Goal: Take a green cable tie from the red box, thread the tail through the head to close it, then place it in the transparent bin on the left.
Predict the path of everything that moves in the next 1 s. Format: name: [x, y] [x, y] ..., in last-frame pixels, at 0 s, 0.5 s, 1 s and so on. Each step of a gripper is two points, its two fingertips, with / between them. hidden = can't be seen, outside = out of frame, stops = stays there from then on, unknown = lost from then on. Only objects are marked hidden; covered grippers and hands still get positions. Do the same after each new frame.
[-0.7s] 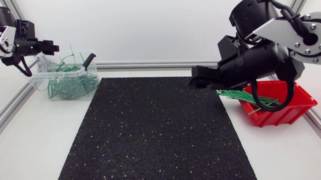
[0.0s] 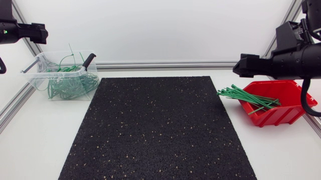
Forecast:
robot's left gripper: [21, 31]/[50, 34] [22, 45]/[54, 50] [11, 67]/[45, 69]
robot's right gripper: [229, 70]/[256, 72] [263, 82]/[293, 85] [268, 94]/[300, 97]

